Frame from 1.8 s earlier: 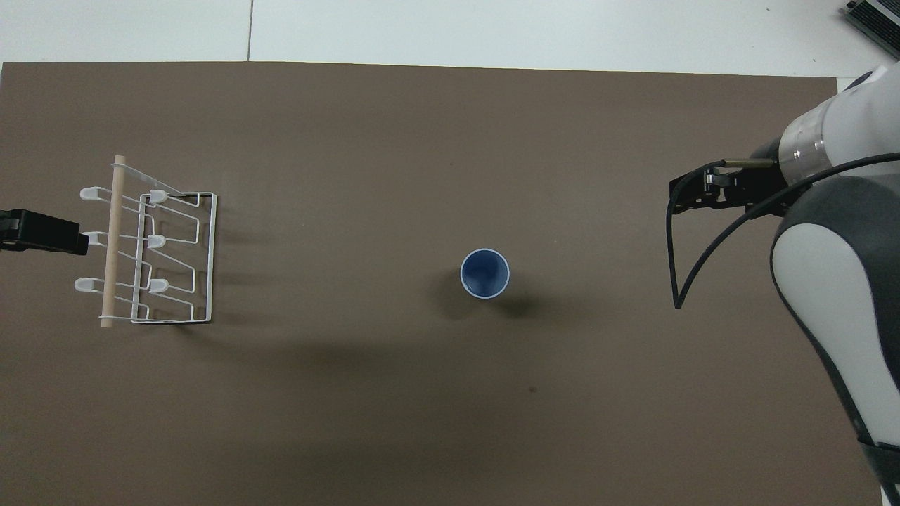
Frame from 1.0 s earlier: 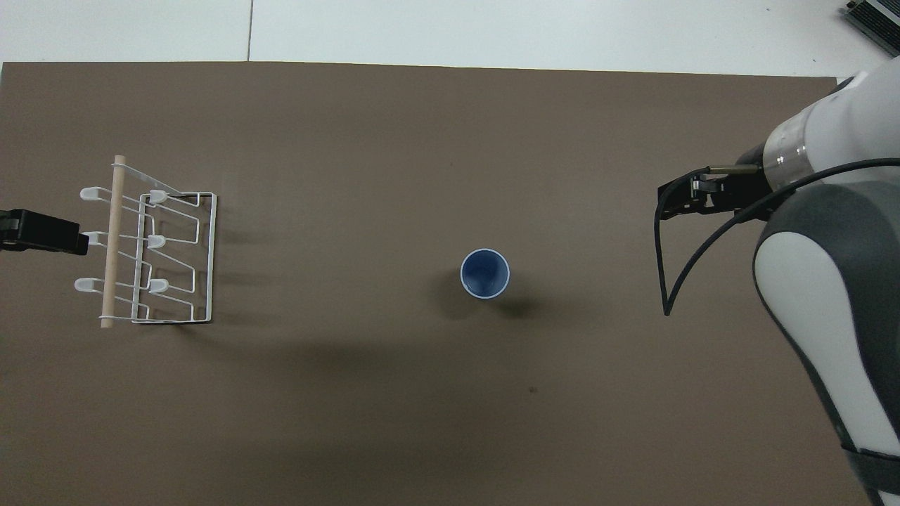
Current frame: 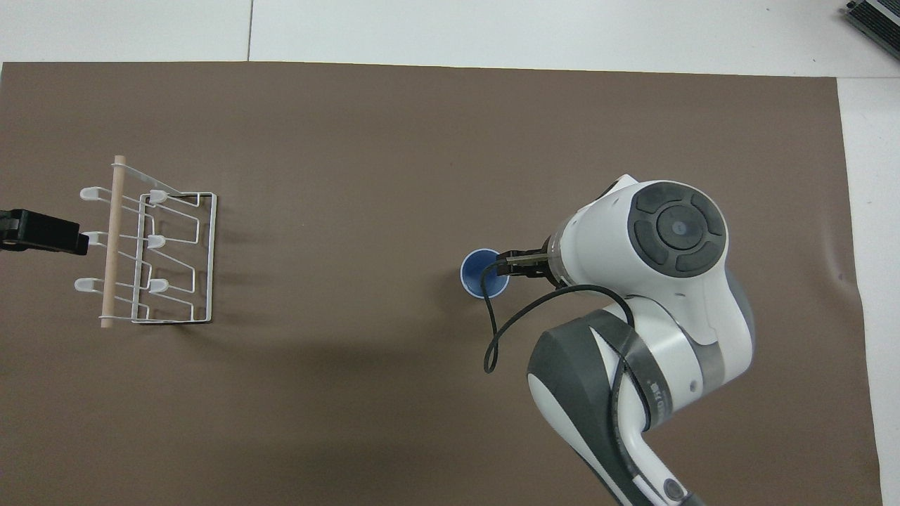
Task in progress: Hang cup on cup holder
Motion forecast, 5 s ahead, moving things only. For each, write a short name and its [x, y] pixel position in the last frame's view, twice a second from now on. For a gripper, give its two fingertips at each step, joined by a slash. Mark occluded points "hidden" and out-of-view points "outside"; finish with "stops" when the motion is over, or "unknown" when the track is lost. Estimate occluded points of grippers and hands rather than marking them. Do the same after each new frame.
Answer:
blue plastic cup: [484, 274] [484, 274] [484, 274] [484, 274] [484, 274] [484, 274] [484, 274] [487, 274] [491, 273] [491, 264] [469, 244]
robot's right gripper: [573, 266]/[513, 267] [563, 274]/[505, 271] [555, 277]/[500, 273] [547, 278]/[493, 272] [544, 283]/[491, 277] [542, 282]/[491, 275] [533, 282]/[496, 275] [524, 280]/[502, 276] [516, 278]/[508, 277] [511, 271]/[508, 271] [505, 249]/[502, 249]

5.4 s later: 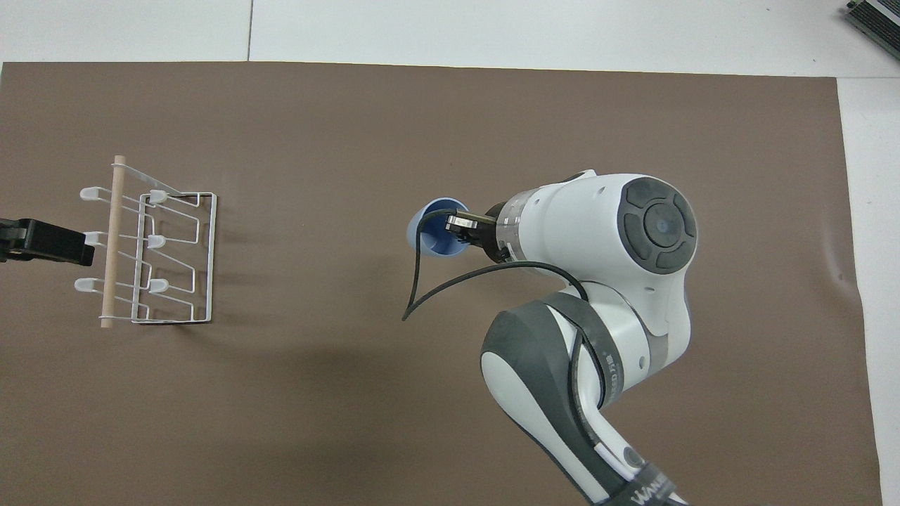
blue plastic cup: [440, 228] [364, 224] [294, 255] [238, 271] [222, 283] [216, 294] [197, 306] [197, 313] [200, 309] [203, 302] [206, 297]
robot's left gripper: [82, 255]/[2, 252] [85, 255]/[4, 251] [132, 258]/[56, 238] [151, 277]/[108, 219] [146, 289]/[134, 211] [152, 308]/[154, 229] [172, 348]/[178, 270] [182, 360]/[189, 281] [196, 348]/[201, 285] [200, 338]/[204, 276] [200, 330]/[202, 268]
robot's right gripper: [467, 237]/[464, 236] [400, 232]/[397, 231] [323, 274]/[319, 273] [288, 276]/[284, 275] [264, 291]/[260, 290] [264, 299]/[260, 298] [241, 310]/[237, 310] [238, 316]/[234, 315] [240, 313]/[236, 313] [243, 305]/[240, 304] [245, 311]/[228, 309]

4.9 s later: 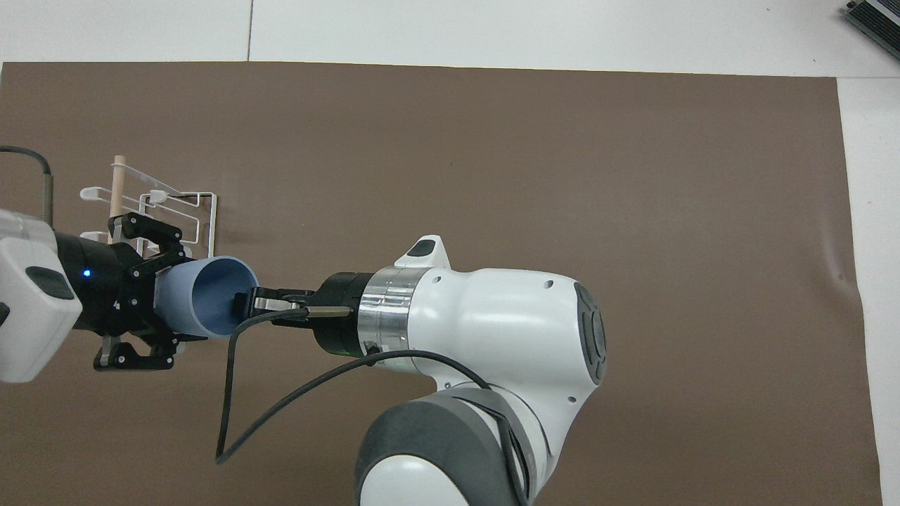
blue plastic cup: [205, 297] [202, 296] [159, 287] [115, 260] [72, 232] [60, 181] [50, 170] [65, 166] [80, 162] [83, 164] hidden
robot's left gripper: [201, 333]/[204, 271] [191, 328]/[194, 266] [133, 318]/[135, 257] [85, 293]/[78, 231] [72, 263]/[71, 206] [67, 205]/[71, 153] [48, 195]/[55, 146] [53, 191]/[59, 141] [73, 190]/[82, 139] [75, 193]/[84, 143] [73, 200]/[84, 136]
robot's right gripper: [244, 305]/[238, 305] [252, 316]/[216, 312] [284, 274]/[229, 262] [345, 210]/[289, 208] [387, 183]/[335, 206] [492, 180]/[445, 211] [614, 200]/[568, 217] [694, 224]/[642, 238] [741, 222]/[669, 236] [803, 231]/[722, 234] [851, 239]/[767, 235]

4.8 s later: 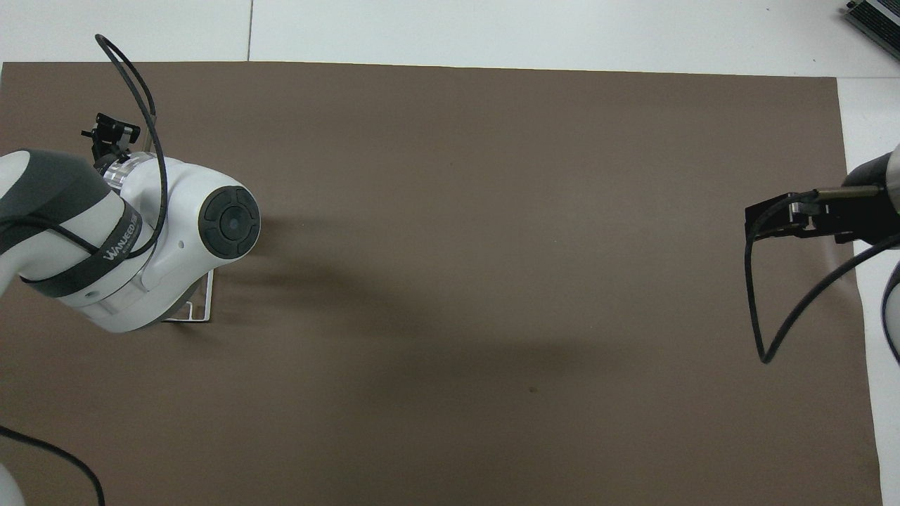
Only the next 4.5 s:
robot's left gripper: [73, 201]/[84, 136] [76, 228]/[76, 162] [110, 290]/[76, 231] [143, 286]/[81, 258] [118, 261]/[45, 243] [90, 247]/[13, 237] [87, 249]/[10, 240] [86, 250]/[9, 241] [69, 247]/outside [67, 245]/outside
robot's right gripper: [835, 234]/[751, 232] [856, 258]/[774, 251] [863, 265]/[782, 257] stops

